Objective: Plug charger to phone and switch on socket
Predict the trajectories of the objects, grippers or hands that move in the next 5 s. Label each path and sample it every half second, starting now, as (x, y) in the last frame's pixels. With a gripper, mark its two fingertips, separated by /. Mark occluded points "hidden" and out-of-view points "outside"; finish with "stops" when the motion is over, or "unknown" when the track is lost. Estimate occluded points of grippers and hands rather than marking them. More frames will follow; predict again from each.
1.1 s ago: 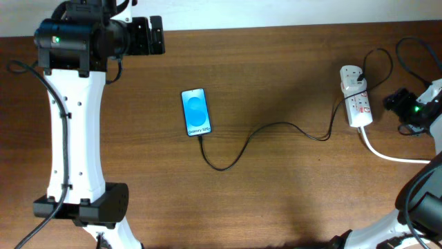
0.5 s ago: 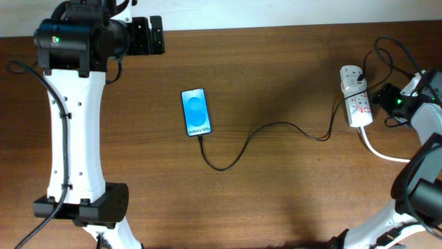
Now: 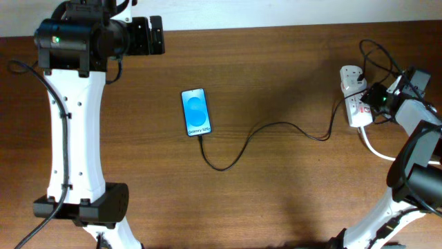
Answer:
robot's right gripper: (367, 93)/(385, 106) (366, 92)/(383, 105) (364, 93)/(381, 104) (372, 100)/(392, 116) (393, 96)/(413, 115) (369, 91)/(388, 107) (366, 92)/(386, 108) (363, 93)/(381, 108) (395, 94)/(417, 116) (384, 111)/(417, 131) (379, 128)/(414, 149)

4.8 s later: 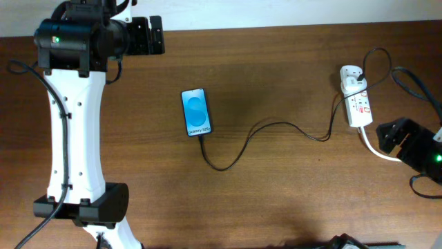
robot's left gripper: (120, 39)/(161, 36) (119, 39)/(160, 36) (119, 39)/(160, 36) (119, 39)/(160, 36) (119, 39)/(160, 36) (118, 40)/(159, 37) (107, 72)/(150, 73) (117, 140)/(156, 145) (120, 157)/(157, 160) stops
robot's right gripper: (379, 128)/(414, 149) (361, 117)/(407, 123) (336, 134)/(379, 135) (319, 146)/(356, 146) stops

